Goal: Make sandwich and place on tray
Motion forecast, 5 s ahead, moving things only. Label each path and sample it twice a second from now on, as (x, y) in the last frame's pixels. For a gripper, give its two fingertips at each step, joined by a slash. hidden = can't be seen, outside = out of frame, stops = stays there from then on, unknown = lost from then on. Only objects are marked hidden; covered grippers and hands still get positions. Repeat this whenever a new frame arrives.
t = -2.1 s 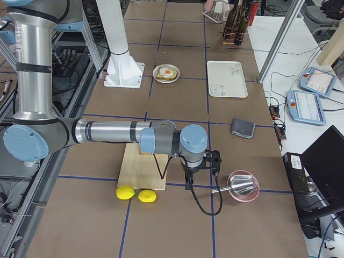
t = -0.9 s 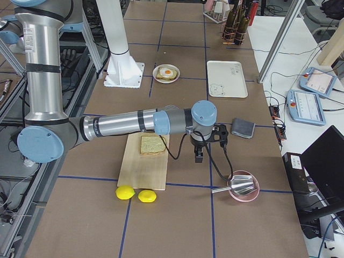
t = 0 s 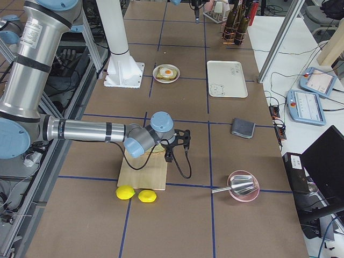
slice of bread: (153, 145) (153, 145) (153, 145) (153, 145) (153, 145) (153, 144) (153, 144) (161, 129) (173, 110) (179, 91) (178, 74)
robot's right gripper: (173, 142)/(171, 158) (159, 143)/(156, 158) (154, 145)/(152, 157) (152, 148)/(151, 156) (150, 149)/(149, 156) (150, 150)/(149, 156) (151, 150)/(150, 152) (154, 140)/(154, 142) (165, 121)/(165, 122) (184, 88)/(184, 89) (176, 76)/(176, 77)

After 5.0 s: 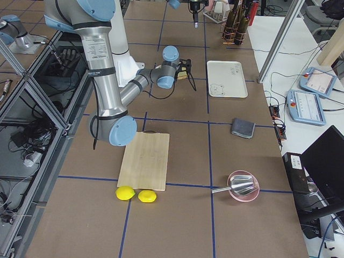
slice of bread: (178, 74) (174, 72) (170, 71) stops
robot's left gripper: (194, 24)/(195, 27) (194, 25)/(196, 28) (195, 25)/(196, 28) (195, 27)/(196, 29) (188, 39)/(188, 43) (176, 52)/(177, 55) (170, 61)/(171, 63) (168, 64)/(168, 66) (165, 67)/(165, 68) (165, 67)/(165, 68) (166, 65)/(166, 66)
robot's right gripper: (176, 76)/(176, 77) (169, 70)/(169, 71) (167, 71)/(167, 72) (171, 67)/(170, 75) (181, 70)/(179, 80) (186, 79)/(187, 89) (188, 81)/(189, 91) stops

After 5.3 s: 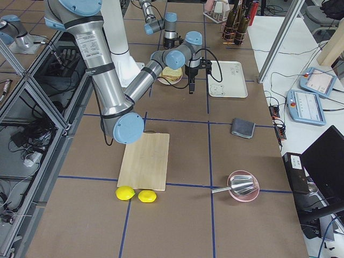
slice of bread: (171, 71) (186, 66) (201, 62) (213, 65) (224, 68) (227, 70) stops
white plate with egg toast: (169, 75) (184, 70) (199, 66) (211, 69) (222, 72) (226, 74) stops
robot's left gripper: (167, 64)/(167, 64) (174, 59)/(174, 59) (188, 58)/(189, 58) (207, 63)/(208, 63) (213, 70)/(214, 70) (213, 72)/(214, 71) (210, 69)/(217, 68) (200, 58)/(207, 59) (199, 45)/(203, 49) (204, 30)/(205, 35) (208, 12)/(207, 18)
robot's right gripper: (190, 83)/(191, 93) (190, 88)/(192, 99) (191, 97)/(193, 109) (191, 100)/(193, 111) (191, 100)/(194, 112) (191, 100)/(194, 111) (191, 100)/(194, 111) (191, 102)/(194, 113) (191, 116)/(195, 129) (193, 142)/(198, 158) (194, 148)/(197, 166)

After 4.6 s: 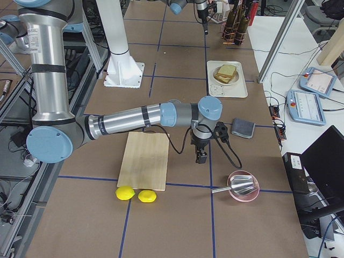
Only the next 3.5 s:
robot's left gripper: (205, 28)/(206, 33) (208, 9)/(207, 15) outside/(200, 2) outside outside stops
robot's right gripper: (193, 144)/(198, 161) (194, 148)/(198, 165) (195, 149)/(197, 167) (193, 150)/(194, 169) (191, 152)/(190, 170) (189, 154)/(189, 172) (188, 158)/(187, 177) (188, 158)/(187, 177)

